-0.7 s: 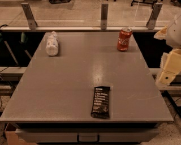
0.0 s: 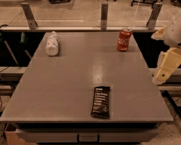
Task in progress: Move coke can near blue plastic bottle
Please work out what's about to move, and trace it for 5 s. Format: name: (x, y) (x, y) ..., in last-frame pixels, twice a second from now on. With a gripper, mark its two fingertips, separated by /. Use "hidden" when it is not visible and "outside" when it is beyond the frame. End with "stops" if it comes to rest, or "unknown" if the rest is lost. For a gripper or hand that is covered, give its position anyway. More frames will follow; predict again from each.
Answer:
red coke can: (124, 39) (124, 39) (124, 39) (124, 39) (124, 39) (124, 39) (125, 38) (125, 36) (121, 36) (111, 36) (95, 32)
robot gripper: (155, 82)/(152, 37) (144, 74)/(146, 36) (134, 65)/(141, 34) (126, 58)/(137, 33) (123, 53)/(132, 34) (120, 47)/(127, 36) (120, 42)/(124, 36) (119, 40)/(123, 34) (116, 40)/(120, 34) (107, 40)/(110, 34) (91, 36)/(95, 29)

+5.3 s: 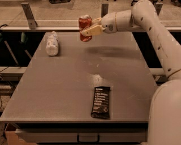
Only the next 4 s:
red coke can: (85, 29) (76, 30) (70, 34) (69, 36) (69, 38) (70, 40) (72, 41) stops
robot gripper: (81, 33)/(85, 27) (72, 35)/(76, 28) (65, 39)/(69, 32) (65, 40)/(69, 34) (65, 42)/(68, 36) (66, 44)/(72, 34) (69, 48)/(82, 30) (86, 45)/(102, 27) (109, 40)/(131, 22)

